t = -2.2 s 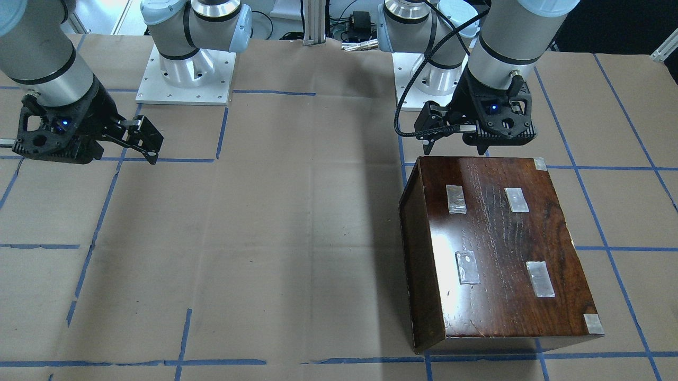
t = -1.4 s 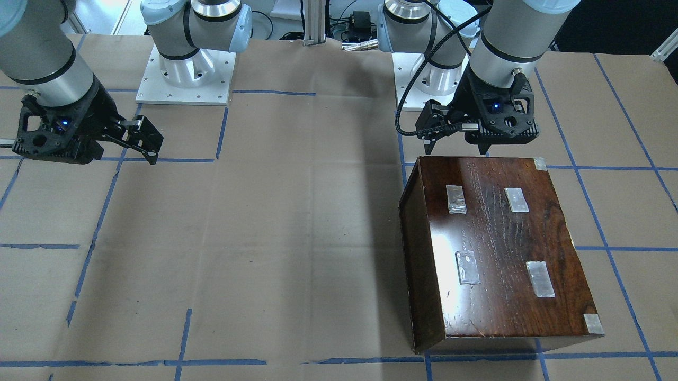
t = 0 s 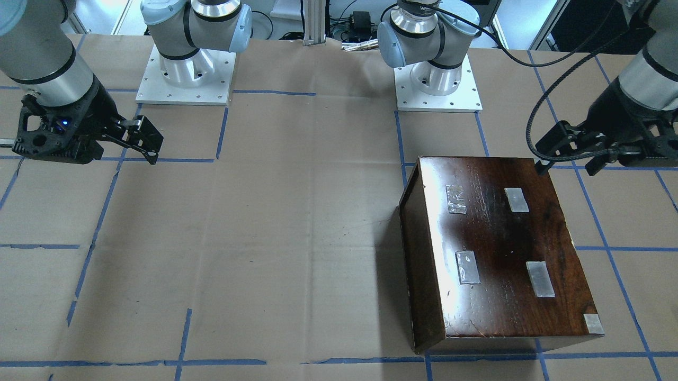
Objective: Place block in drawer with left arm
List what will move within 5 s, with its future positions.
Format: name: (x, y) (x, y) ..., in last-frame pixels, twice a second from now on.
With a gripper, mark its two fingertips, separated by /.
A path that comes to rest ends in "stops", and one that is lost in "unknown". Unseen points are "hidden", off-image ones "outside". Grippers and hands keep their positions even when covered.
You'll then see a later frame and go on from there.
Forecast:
robot's left gripper: (585, 172)/(538, 171) (625, 180)/(585, 176) (631, 195)/(596, 189) (625, 212)/(594, 206) (614, 225)/(585, 220) (605, 234)/(577, 230) (598, 247)/(569, 242) (595, 253)/(566, 248) (594, 256)/(566, 251) (599, 256)/(570, 252) (605, 257)/(575, 252)

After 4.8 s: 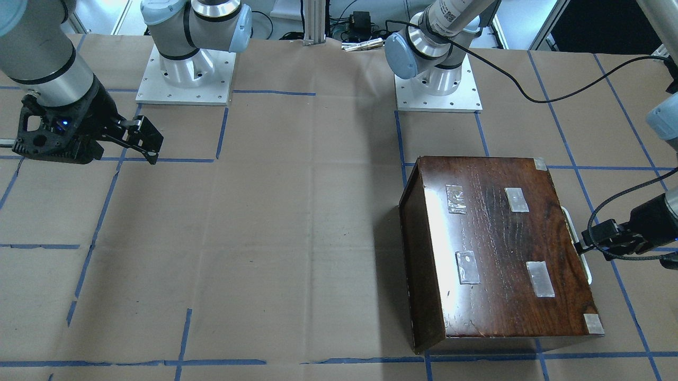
light wooden drawer: (507, 254) (514, 254) (523, 254) (532, 254) (541, 254) (548, 254) (555, 254) (563, 254) (570, 254) stops
robot's left gripper: (603, 257)/(573, 252) (610, 258)/(579, 253) (616, 259)/(584, 255) (624, 257)/(590, 254) (636, 252)/(602, 250) (643, 249)/(609, 246) (649, 245)/(616, 242) (657, 245)/(623, 241) (668, 244)/(633, 240) outside/(655, 236) outside

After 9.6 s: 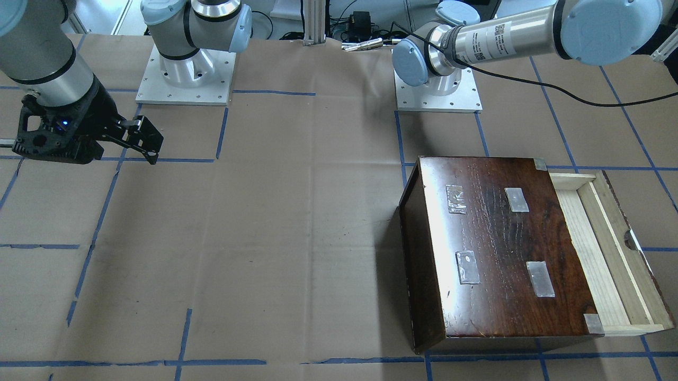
yellow block: hidden hidden (651, 196) (627, 205) (605, 215) (596, 221) (588, 228) (583, 232) stops
robot's left gripper: outside outside (672, 194)/(653, 195) (629, 203)/(608, 204) (610, 215)/(589, 216) (603, 225)/(582, 226) (599, 233)/(577, 234) (633, 226)/(592, 228) (631, 192)/(589, 194) (579, 164)/(538, 170) (520, 153)/(477, 161)

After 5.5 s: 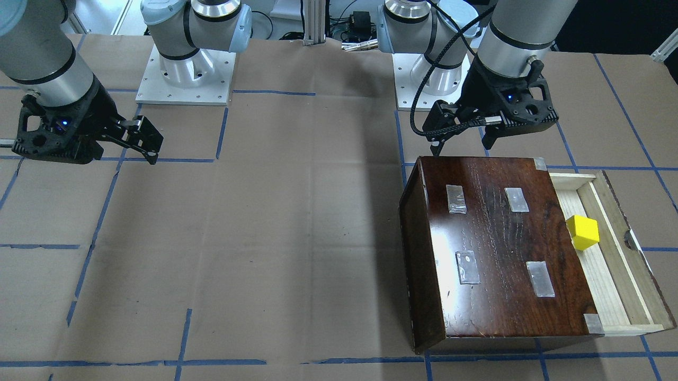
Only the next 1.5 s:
robot's left gripper: (483, 147)/(436, 153) (476, 148)/(427, 150) (471, 150)/(422, 148) (470, 151)/(422, 148)

